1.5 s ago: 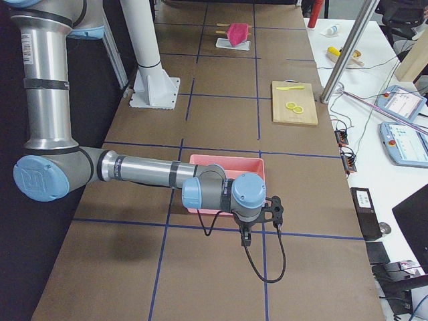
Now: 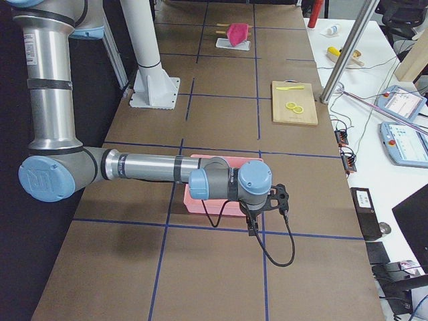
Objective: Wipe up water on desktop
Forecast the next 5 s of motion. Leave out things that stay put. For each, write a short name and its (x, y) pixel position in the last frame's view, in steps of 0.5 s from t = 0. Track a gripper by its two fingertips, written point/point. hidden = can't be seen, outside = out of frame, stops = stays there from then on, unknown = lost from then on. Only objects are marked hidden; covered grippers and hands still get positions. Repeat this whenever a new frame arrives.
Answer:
pink cloth: (237, 34) (237, 34) (237, 34) (237, 34) (237, 34) (237, 34) (242, 28) (250, 18) (254, 15) (253, 24) (251, 40)
robot's left gripper: (247, 1)/(247, 4) (243, 15)/(243, 18) (241, 20)/(241, 23) (240, 23)/(240, 25) (240, 25)/(240, 26) (240, 25)/(240, 25) (243, 17)/(243, 17) (251, 4)/(251, 4) (257, 7)/(257, 7) (258, 19)/(258, 19) (260, 34)/(260, 34)
robot's right gripper: (248, 205)/(251, 229) (248, 201)/(251, 225) (247, 201)/(250, 225) (248, 201)/(251, 225) (248, 200)/(251, 225) (249, 200)/(252, 225) (252, 197)/(255, 221) (256, 184)/(261, 206) (265, 130)/(272, 148) (257, 85)/(265, 100) (240, 65)/(248, 77)

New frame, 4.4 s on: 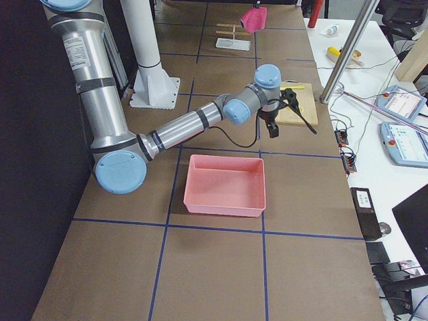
pink cloth: (253, 19) (252, 35) (250, 51) (248, 65) (246, 67) (244, 68) (245, 68) (244, 68) (239, 71) (235, 74) (232, 77)
robot's left gripper: (257, 15)/(257, 15) (260, 29)/(260, 29) (257, 45)/(257, 45) (250, 54)/(250, 54) (246, 57)/(246, 57) (246, 57)/(246, 57) (246, 58)/(247, 58) (246, 58)/(247, 58) (246, 57)/(246, 58) (245, 57)/(247, 57) (242, 54)/(250, 55)
robot's right gripper: (261, 95)/(269, 110) (245, 70)/(253, 82) (234, 60)/(243, 70) (231, 60)/(240, 70) (229, 61)/(239, 71) (230, 61)/(238, 70) (230, 61)/(237, 70) (233, 65)/(234, 66) stops

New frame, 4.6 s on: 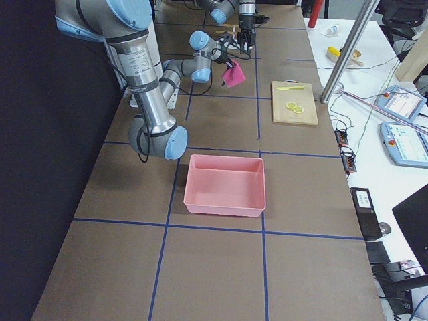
pink cloth: (233, 75) (231, 78) (229, 80) (225, 89) (220, 99) (222, 117) (231, 124) (240, 131) (238, 131) (223, 122) (208, 113)
robot's left gripper: (243, 55)/(249, 56) (242, 53)/(251, 55) (245, 48)/(253, 49) (245, 37)/(250, 41) (245, 27)/(247, 33) (245, 24)/(246, 30) (244, 23)/(245, 30) (244, 22)/(245, 28) (244, 22)/(245, 28) (245, 20)/(246, 26) (246, 19)/(247, 26)
robot's right gripper: (233, 64)/(233, 64) (233, 63)/(233, 63) (227, 67)/(227, 67) (222, 79)/(222, 79) (215, 94)/(216, 95) (220, 109)/(220, 109) (235, 121)/(235, 121) (246, 132)/(246, 132) (244, 132)/(244, 133) (223, 119)/(223, 120) (201, 106)/(201, 107)

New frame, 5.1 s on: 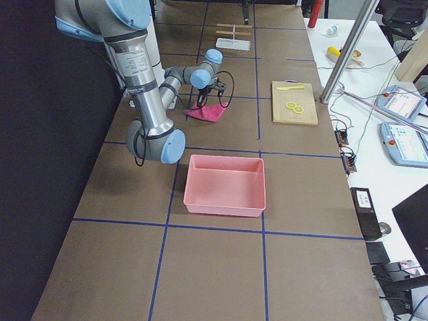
pink cloth: (207, 112) (218, 119) (230, 126) (242, 133) (242, 145) (241, 157) (240, 169) (237, 178) (234, 187) (233, 191) (233, 191)
robot's left gripper: (246, 19)/(247, 26) (246, 19)/(246, 25) (246, 19)/(246, 25) (246, 19)/(247, 26) (246, 19)/(247, 26) (247, 15)/(248, 22) outside/(249, 7) outside outside outside outside
robot's right gripper: (200, 106)/(200, 106) (208, 111)/(208, 112) (227, 126)/(227, 126) (243, 130)/(243, 130) (247, 120)/(247, 120) (247, 129)/(247, 130) (236, 157)/(236, 157) (239, 158)/(240, 165) (244, 151)/(246, 173) (240, 178)/(240, 202) (238, 199)/(237, 224)

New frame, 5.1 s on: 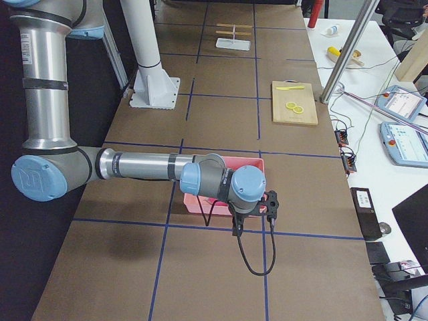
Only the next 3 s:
robot's right gripper: (238, 201)/(236, 226) (244, 216)/(242, 242) (250, 213)/(248, 238) (250, 212)/(248, 237) (250, 212)/(248, 237) (250, 214)/(248, 239) (249, 216)/(248, 241)

